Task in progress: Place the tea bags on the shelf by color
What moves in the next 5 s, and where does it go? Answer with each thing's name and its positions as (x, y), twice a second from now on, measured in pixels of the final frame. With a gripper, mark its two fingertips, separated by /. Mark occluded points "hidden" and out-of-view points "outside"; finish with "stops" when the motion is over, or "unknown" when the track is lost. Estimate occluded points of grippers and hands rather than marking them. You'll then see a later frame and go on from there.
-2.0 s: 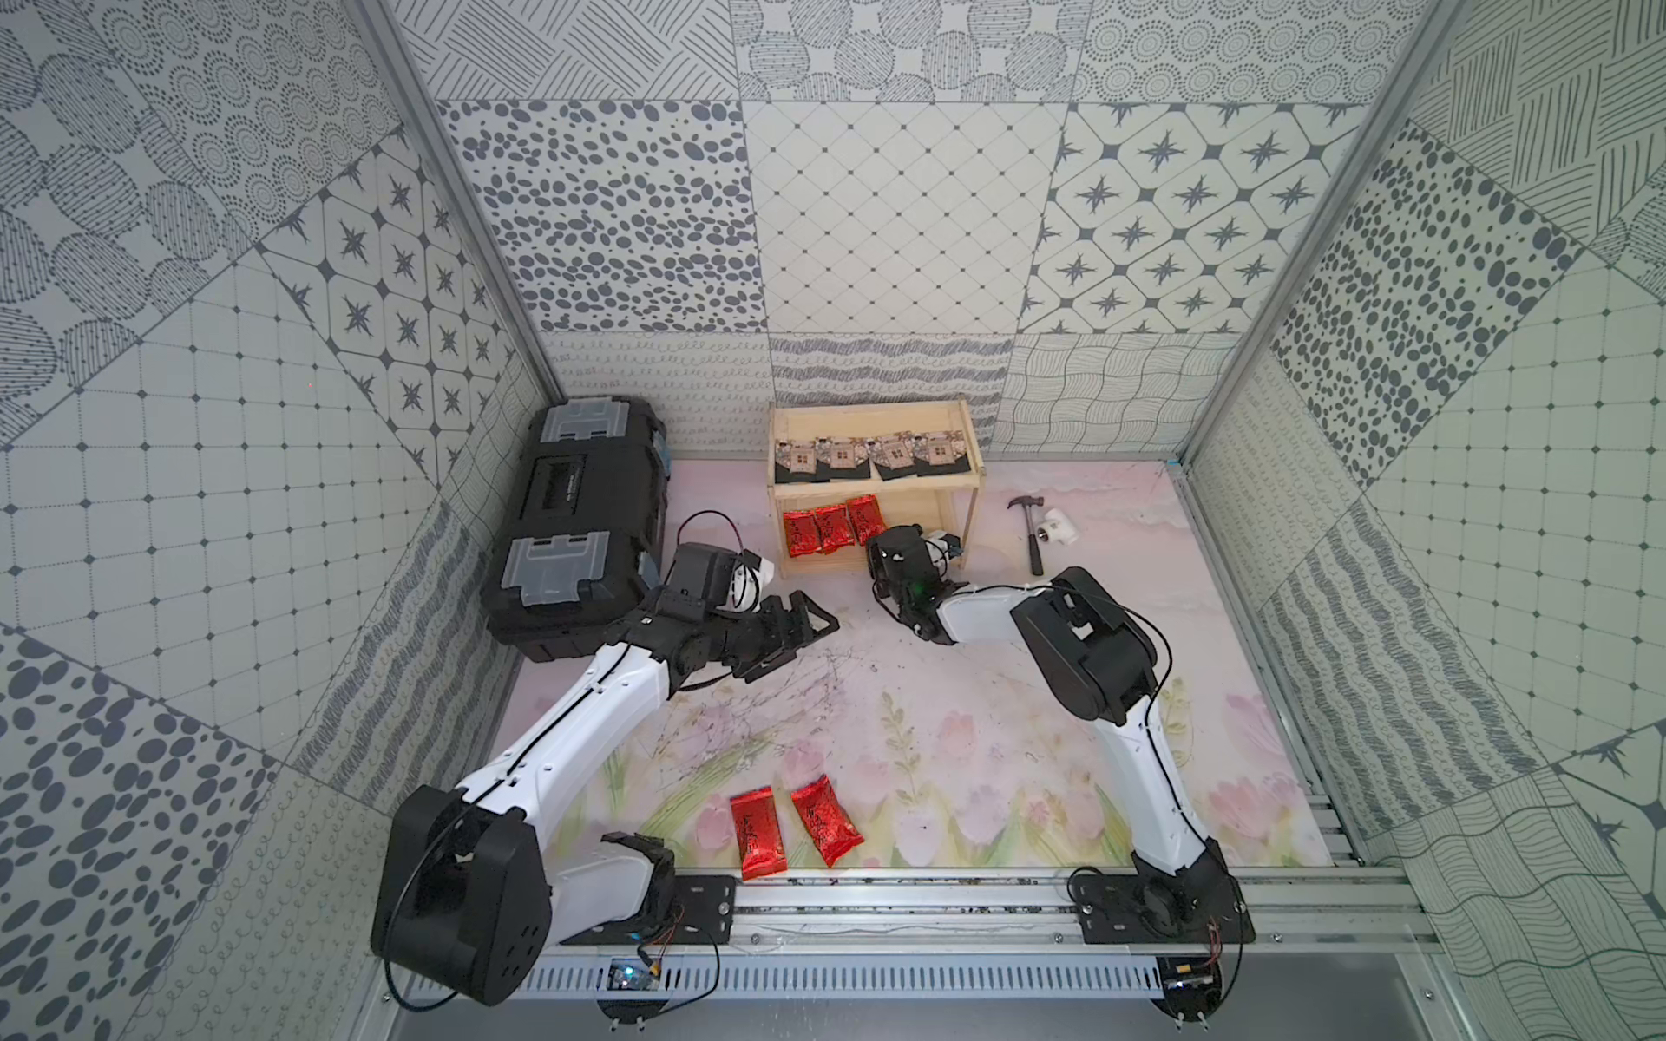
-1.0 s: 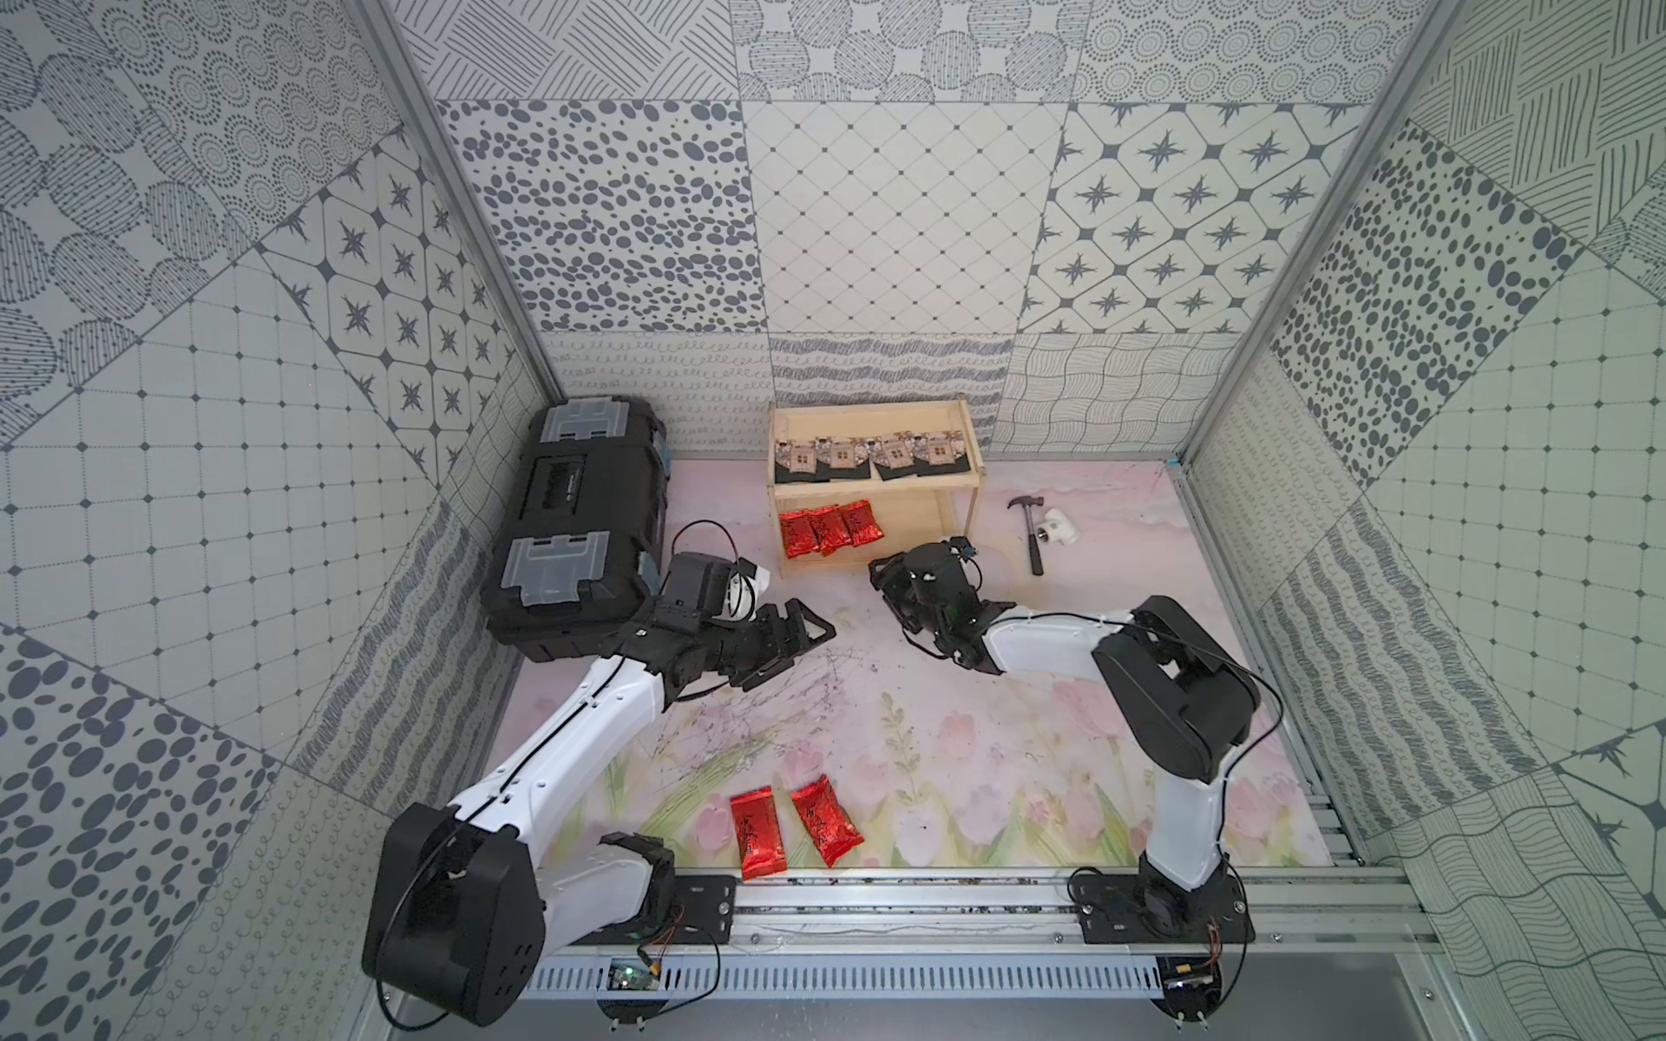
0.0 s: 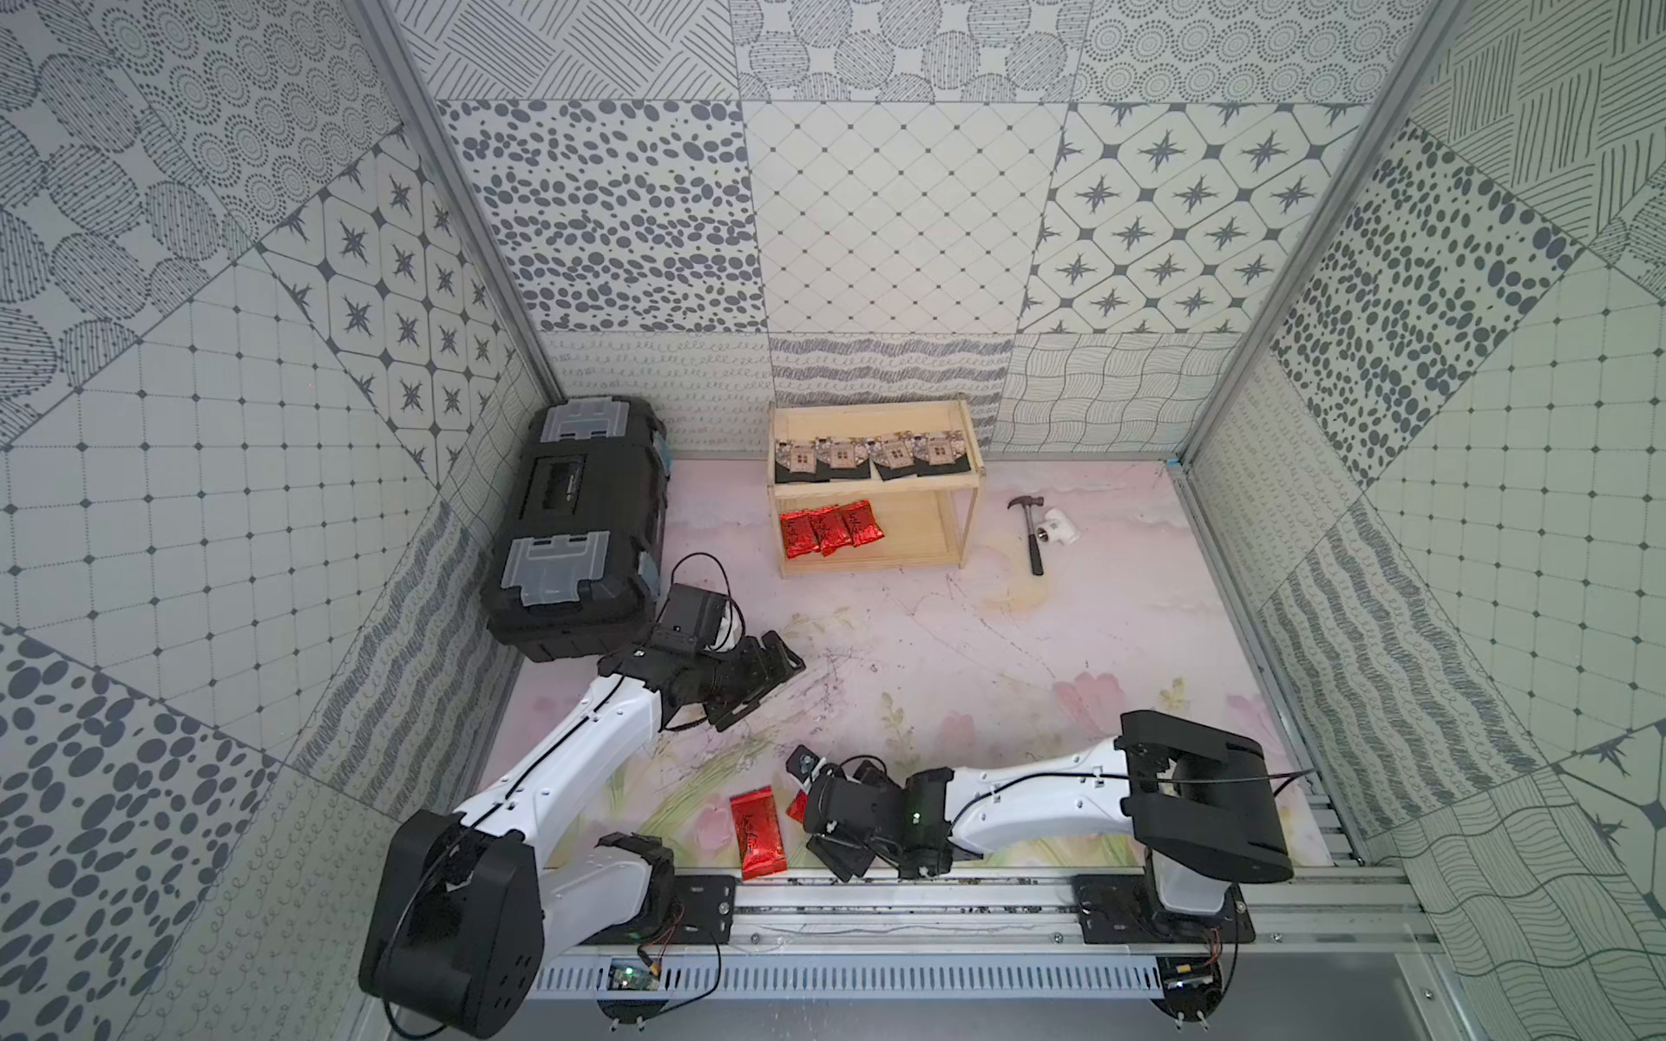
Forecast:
red tea bag: (823, 820) (840, 754) (850, 721) (853, 718) (857, 717) (863, 706) (877, 672) (891, 636) (895, 626) (904, 606) (905, 565)
robot's left gripper: (759, 696)/(801, 662) (770, 709)/(807, 675) (800, 703)/(829, 674) (815, 701)/(827, 690) (825, 706)/(832, 701) (832, 702)/(833, 702) (843, 661)/(844, 660) (857, 624)/(857, 623) (859, 620)/(860, 619) (856, 618)/(866, 604) (814, 615)/(852, 588)
robot's right gripper: (818, 838)/(852, 788) (832, 769)/(859, 738) (836, 723)/(870, 686) (865, 728)/(873, 722) (870, 739)/(875, 735) (871, 740)/(880, 734) (916, 660)/(932, 665) (930, 641)/(936, 659) (917, 640)/(918, 647) (916, 637)/(916, 638) (918, 571)/(918, 571)

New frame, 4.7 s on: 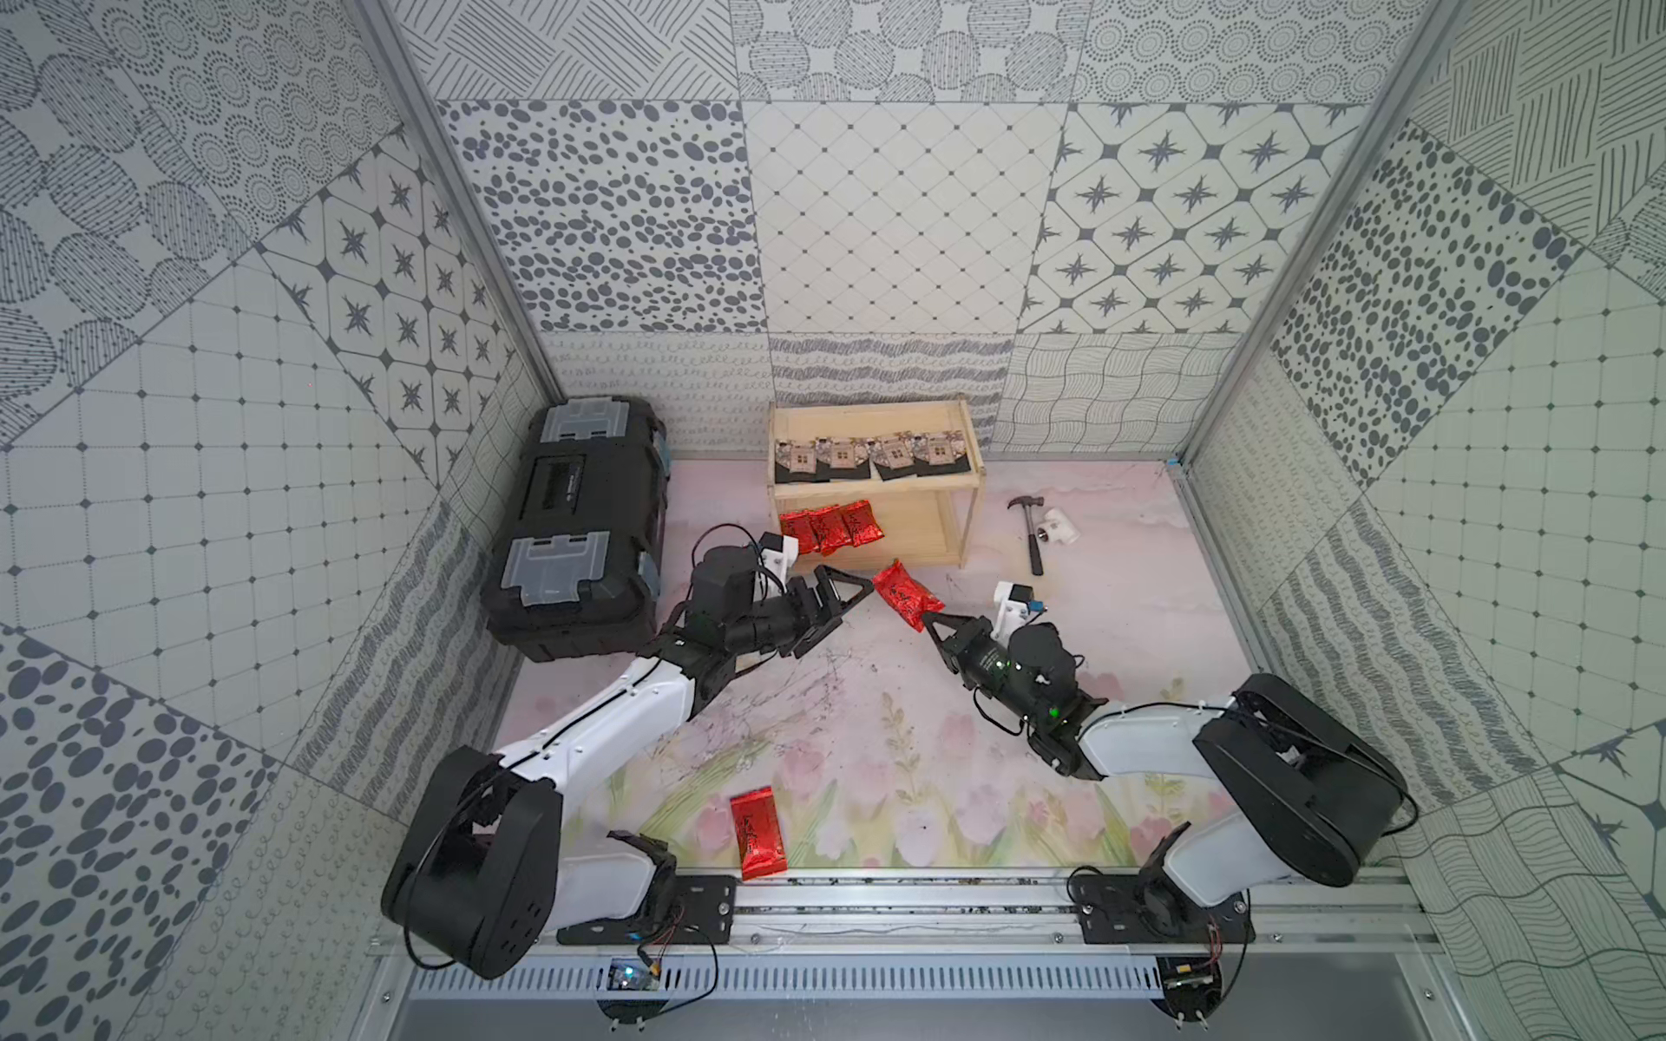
red tea bag: (908, 596) (903, 544) (901, 519) stops
red tea bag: (758, 833) (758, 833) (758, 833) (758, 833) (758, 833) (758, 833) (758, 833) (758, 833) (757, 834) (755, 835) (810, 763)
robot's left gripper: (839, 614)/(869, 587) (805, 631)/(846, 605) (801, 647)/(843, 621) (798, 647)/(841, 620) (797, 646)/(840, 619) (797, 645)/(840, 618) (796, 645)/(839, 618) (783, 649)/(826, 621) (724, 665)/(759, 621) (717, 672)/(751, 625) (723, 696)/(755, 647)
robot's right gripper: (925, 615)/(925, 616) (915, 555)/(916, 556) (911, 537)/(912, 538) (906, 530)/(906, 531) (900, 532)/(900, 532) (896, 529)/(897, 532) (890, 520)/(898, 543) (864, 565)/(888, 591) (734, 815)/(773, 746) (748, 840)/(775, 765) (802, 765)/(837, 704)

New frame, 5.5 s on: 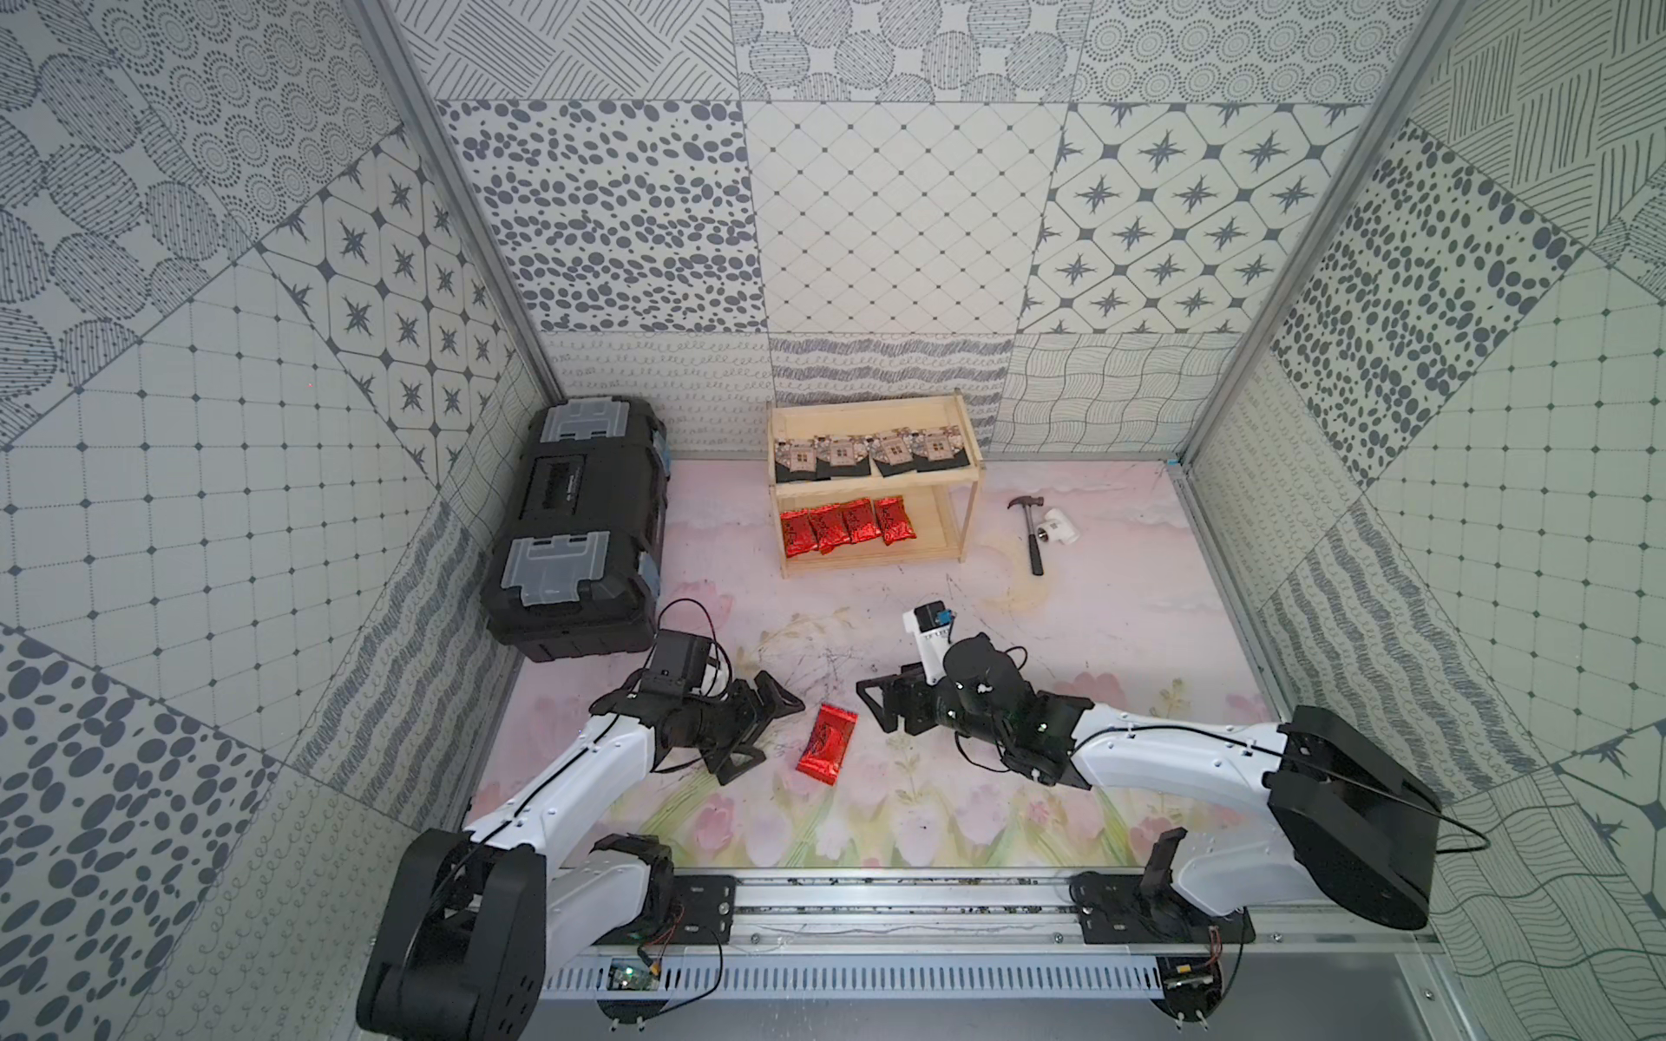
red tea bag: (825, 744) (839, 736) (849, 729) (849, 724) (849, 723) (851, 721) (851, 717) (852, 709) (859, 681) (875, 630) (881, 615)
robot's left gripper: (764, 748)/(800, 702) (812, 763)/(838, 737) (858, 765)/(884, 747) (834, 721)/(864, 705) (795, 703)/(819, 682) (804, 710)/(824, 692) (820, 700)/(835, 690) (824, 693)/(826, 693) (827, 670)/(828, 669) (840, 624)/(841, 623) (849, 606)/(849, 605)
robot's right gripper: (856, 689)/(899, 673) (868, 728)/(892, 729) (859, 717)/(867, 719) (870, 698)/(877, 697) (863, 742)/(869, 739) (867, 748)/(873, 745) (864, 747)/(868, 745) (863, 747)/(870, 744) (893, 667)/(910, 670) (918, 641)/(928, 662) (904, 629)/(906, 636)

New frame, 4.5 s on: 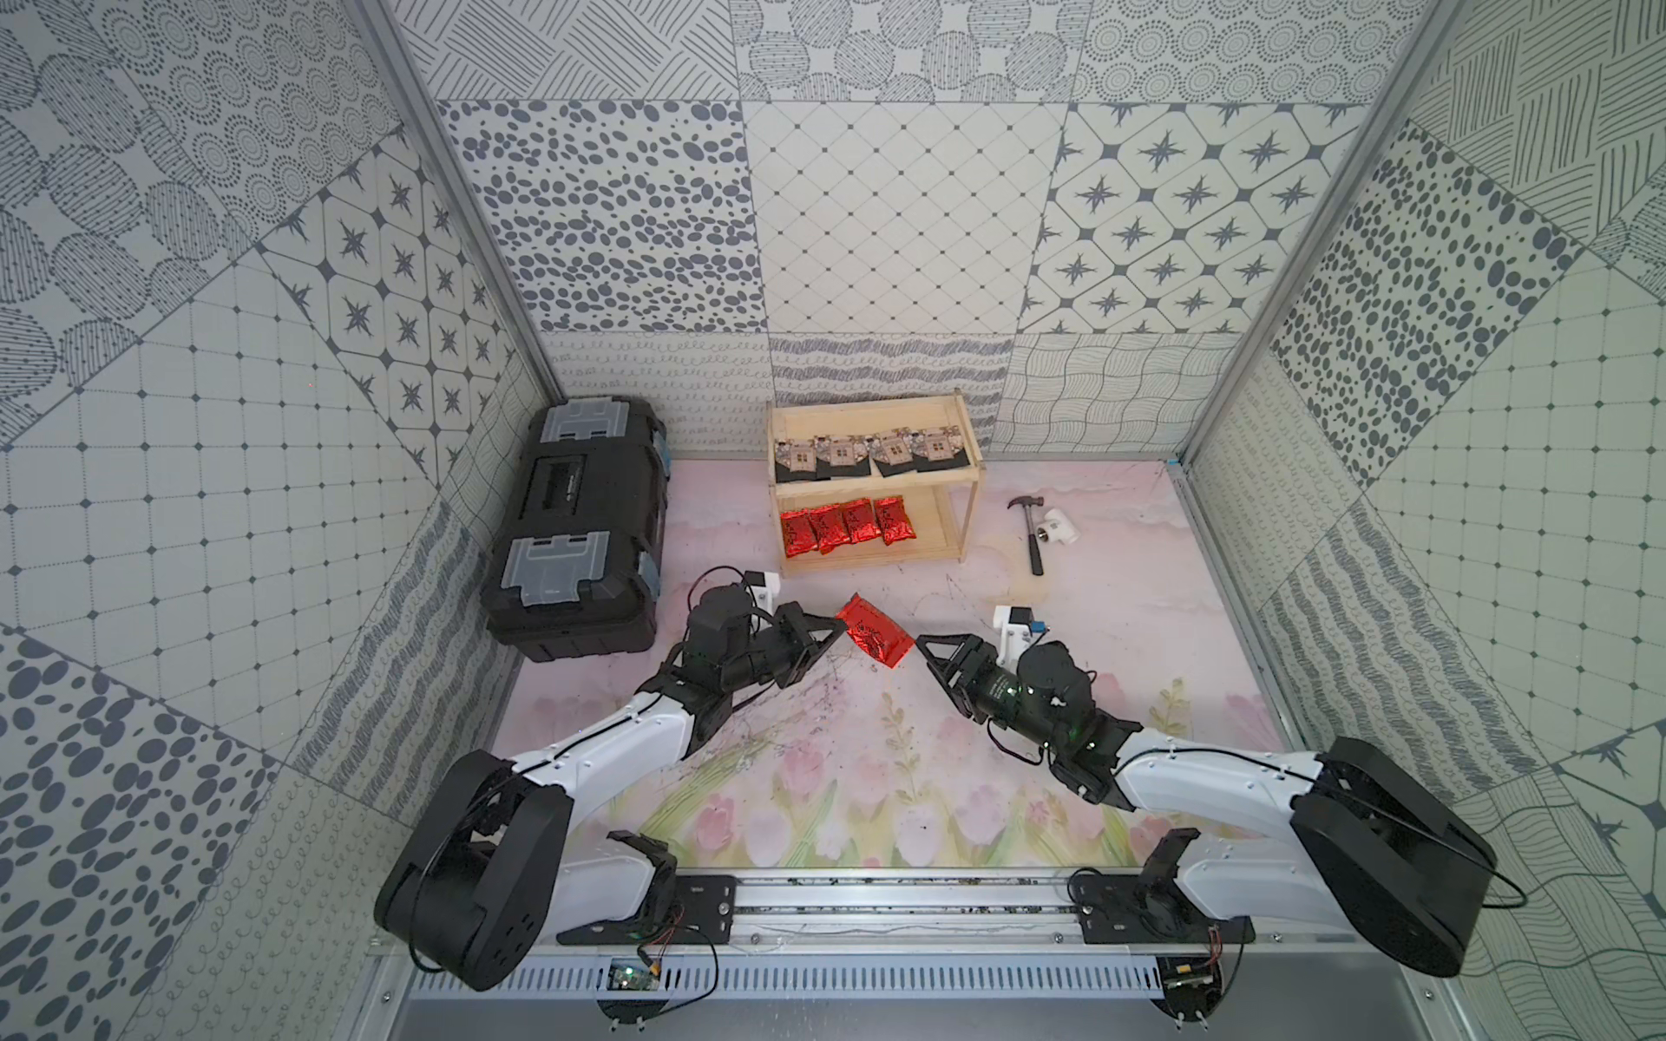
red tea bag: (875, 630) (881, 615) (892, 592) (910, 556) (928, 520) stops
robot's left gripper: (840, 624)/(841, 623) (849, 606)/(849, 605) (850, 603)/(850, 602) (825, 596)/(850, 563) (803, 637)/(840, 606) (804, 652)/(840, 623) stops
robot's right gripper: (918, 641)/(928, 662) (904, 629)/(906, 636) (904, 628)/(905, 629) (934, 573)/(935, 574) (934, 536)/(935, 537) (927, 519)/(928, 520) (929, 519)/(930, 520) (925, 516)/(926, 517) (924, 517)/(925, 518) (923, 520)/(926, 525) (922, 522)/(930, 539)

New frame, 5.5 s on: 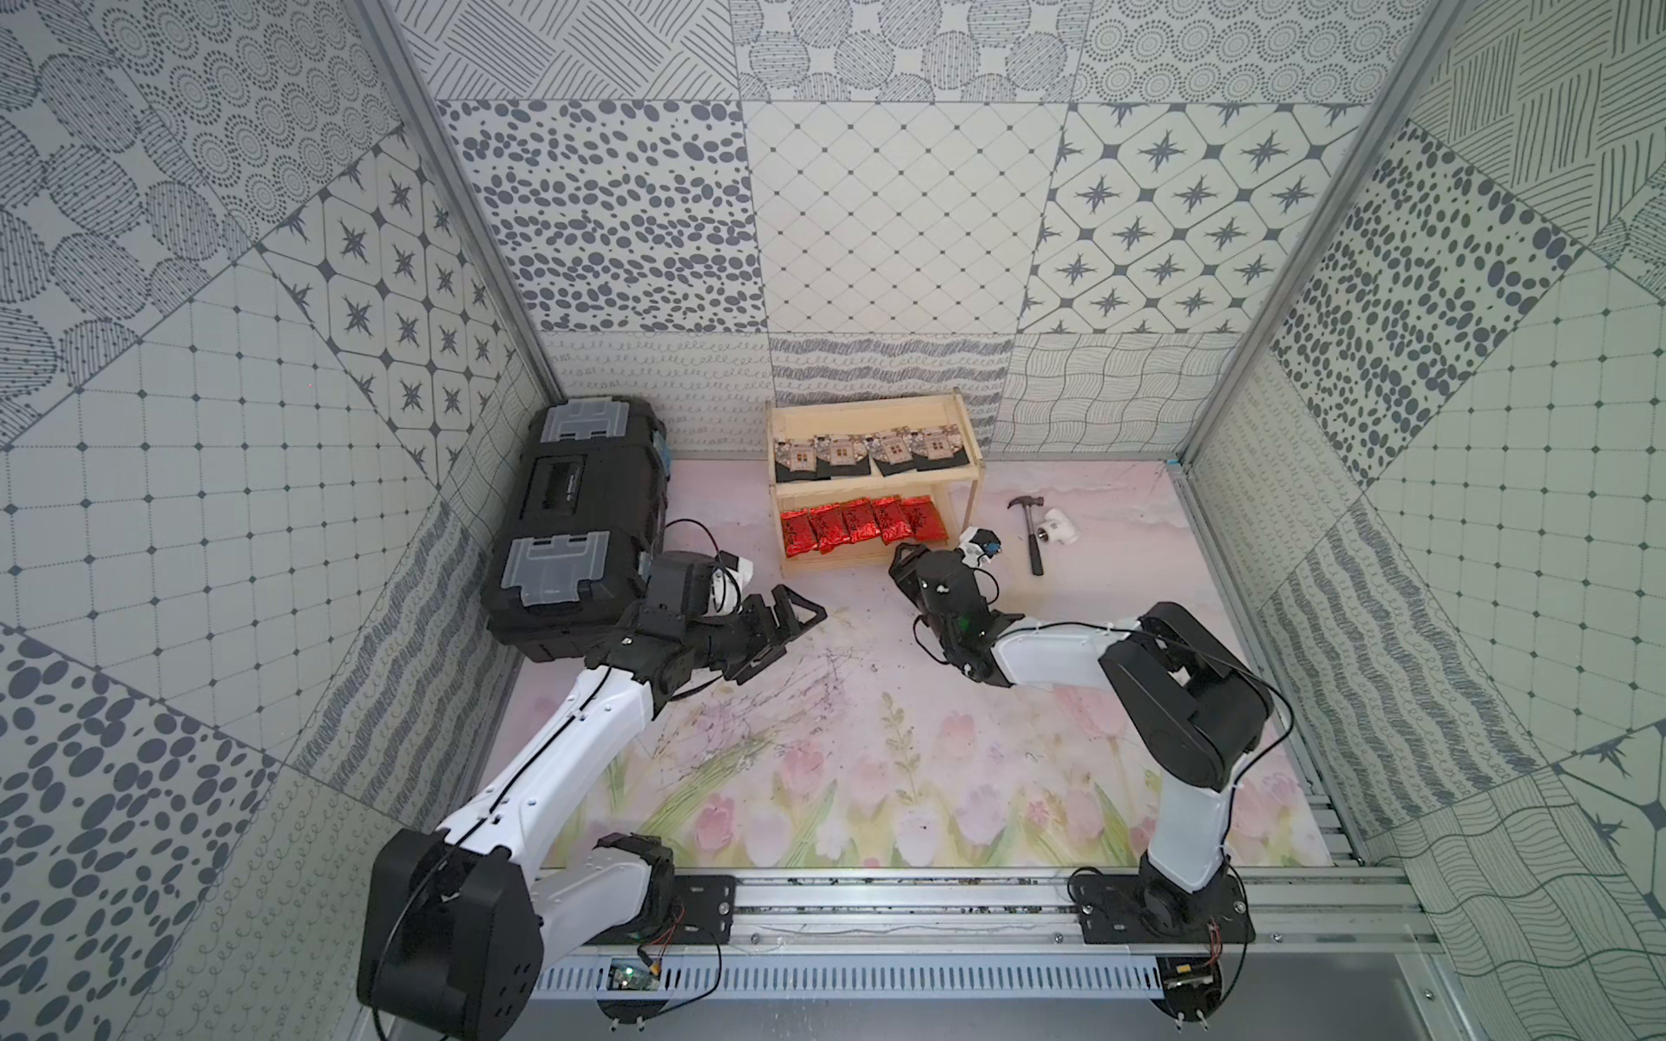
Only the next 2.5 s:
robot's left gripper: (785, 643)/(823, 612) (713, 647)/(773, 641) (685, 633)/(743, 633) (683, 611)/(740, 611) stops
robot's right gripper: (901, 544)/(923, 568) (1052, 560)/(1092, 570) (1094, 572)/(1138, 576) (1067, 583)/(1122, 584) stops

